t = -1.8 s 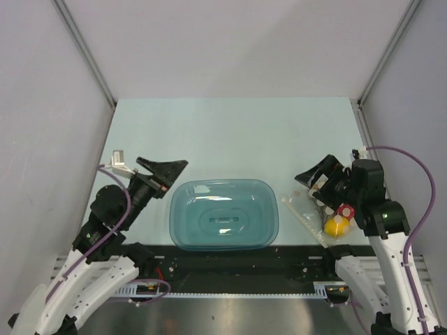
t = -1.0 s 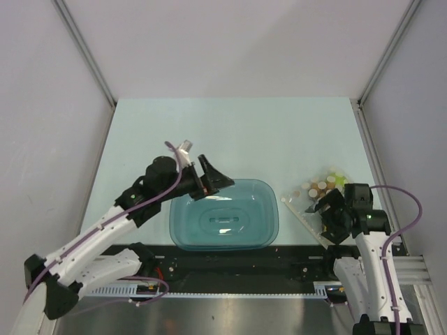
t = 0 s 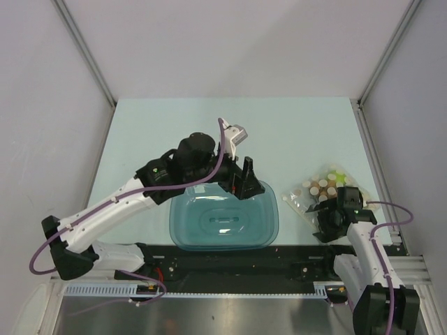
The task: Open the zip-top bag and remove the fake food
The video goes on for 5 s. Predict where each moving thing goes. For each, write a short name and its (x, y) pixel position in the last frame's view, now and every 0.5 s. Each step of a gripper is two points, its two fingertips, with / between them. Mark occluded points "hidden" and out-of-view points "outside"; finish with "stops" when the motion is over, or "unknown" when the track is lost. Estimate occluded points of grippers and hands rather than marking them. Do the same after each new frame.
clear dotted zip-top bag of fake food: (330, 203) (330, 202) (330, 201) (328, 196) (326, 191) stops
robot's left gripper: (247, 176)/(264, 189) (241, 176)/(258, 190) (243, 181)/(260, 195) (247, 182)/(264, 195) (236, 181)/(254, 195) (242, 178)/(259, 192) (241, 186)/(258, 196) (241, 184)/(258, 195) (245, 184)/(262, 194) (248, 182)/(265, 191) (250, 185)/(268, 193)
robot's right gripper: (308, 212)/(314, 233) (315, 220)/(315, 220) (295, 188)/(313, 202) (289, 183)/(309, 195) (276, 169)/(296, 176) (289, 180)/(307, 182) (292, 194)/(307, 192) (292, 191)/(295, 191) (295, 189)/(295, 189) (301, 209)/(314, 220) (297, 214)/(309, 229)

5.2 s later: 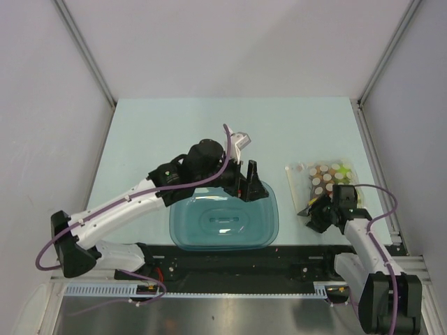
clear dotted zip-top bag of fake food: (325, 191) (329, 185) (324, 188) (323, 189) (321, 191) (321, 190) (318, 185) (316, 192) (319, 200) (318, 199) (315, 196)
robot's left gripper: (251, 185)/(268, 194) (260, 175)/(278, 181) (273, 169)/(290, 165) (282, 162)/(298, 154) (287, 168)/(299, 160) (296, 164)/(296, 164) (289, 154)/(289, 154) (304, 178)/(304, 178) (301, 176)/(301, 176) (304, 163)/(304, 163) (303, 164)/(303, 164)
robot's right gripper: (300, 214)/(305, 223) (308, 202)/(308, 202) (310, 198)/(310, 198) (308, 199)/(308, 199) (308, 201)/(308, 201) (310, 203)/(310, 203) (327, 191)/(327, 191) (317, 185)/(335, 206) (330, 190)/(349, 212) (320, 191)/(339, 210) (299, 214)/(306, 219)

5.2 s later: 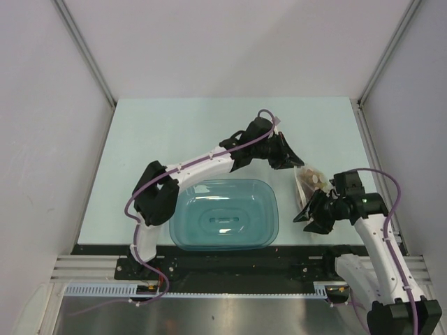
clear dotted zip-top bag of fake food: (314, 195) (310, 187) (309, 184) stops
robot's left gripper: (303, 165)/(303, 165) (292, 178)/(292, 178) (293, 182)/(293, 182) (299, 184)/(299, 184) (297, 188)/(297, 188) (283, 199)/(294, 189) (288, 190)/(291, 187) (294, 184)/(294, 184) (300, 190)/(300, 190) stops
robot's right gripper: (295, 220)/(304, 228) (312, 198)/(327, 211) (309, 181)/(325, 202) (300, 193)/(304, 219) (306, 198)/(308, 209) (315, 192)/(315, 192) (312, 195)/(312, 195) (315, 173)/(320, 182) (302, 188)/(307, 203) (298, 193)/(300, 202) (299, 196)/(300, 204)

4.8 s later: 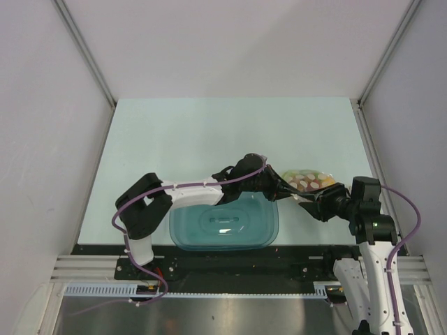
clear dotted zip-top bag of fake food: (308, 184) (308, 184) (309, 184) (310, 183) (310, 183) (310, 184) (312, 184) (311, 183) (309, 182) (306, 177) (304, 173)
robot's left gripper: (299, 193)/(299, 193) (300, 193)/(300, 193) (300, 194)/(300, 194) (296, 197)/(296, 197) (294, 193)/(294, 193) (282, 177)/(282, 177) (285, 176)/(289, 166) (288, 203)/(299, 185) (302, 191)/(303, 189) (289, 171)/(289, 171) (282, 165)/(282, 165)
robot's right gripper: (299, 194)/(300, 202) (299, 195)/(299, 202) (298, 195)/(298, 199) (298, 198)/(298, 198) (314, 196)/(314, 196) (330, 198)/(330, 198) (330, 193)/(330, 193) (325, 189)/(325, 189) (325, 187)/(325, 187) (332, 188)/(332, 188) (347, 189)/(347, 189)

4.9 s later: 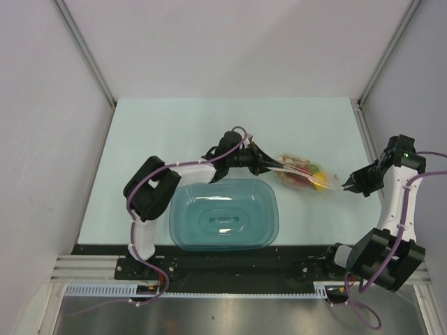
clear dotted zip-top bag of fake food: (305, 173) (302, 172) (303, 174) (303, 174) (303, 174) (302, 174) (304, 173) (306, 179) (304, 185) (300, 191) (300, 191)
robot's left gripper: (281, 165)/(281, 165) (280, 161)/(280, 161) (280, 169)/(280, 169) (280, 169)/(280, 169) (280, 169)/(280, 169) (281, 167)/(281, 167) (283, 164)/(283, 164) (270, 158)/(288, 153) (270, 177)/(280, 178) (269, 178)/(282, 179) (235, 154)/(250, 152)
robot's right gripper: (346, 188)/(346, 188) (340, 173)/(357, 190) (302, 177)/(312, 178) (296, 183)/(304, 181) (297, 181)/(304, 180) (296, 187)/(302, 185) (307, 180)/(307, 180) (318, 181)/(318, 181) (315, 183)/(315, 183) (300, 186)/(307, 187) (280, 203)/(304, 195)

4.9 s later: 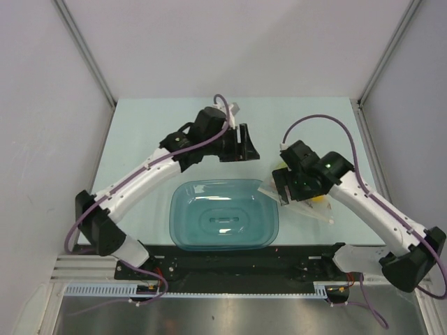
clear dotted zip-top bag of fake food: (300, 191) (300, 190) (300, 189) (300, 188) (302, 186) (305, 184) (306, 180) (303, 178) (305, 189) (306, 189) (309, 191)
robot's left gripper: (244, 158)/(259, 157) (226, 154)/(241, 151) (227, 154)/(241, 150) (229, 154)/(243, 150) (231, 155)/(244, 151) (240, 163)/(253, 159) (262, 175)/(275, 174) (287, 176)/(304, 176) (284, 173)/(302, 175) (301, 175)/(301, 175) (310, 175)/(310, 175)
robot's right gripper: (283, 202)/(307, 196) (280, 205)/(302, 195) (284, 197)/(305, 189) (285, 196)/(308, 189) (294, 189)/(308, 184) (300, 184)/(314, 179) (311, 178)/(311, 178) (317, 169)/(317, 169) (316, 179)/(316, 179) (315, 180)/(315, 180) (310, 176)/(331, 183)

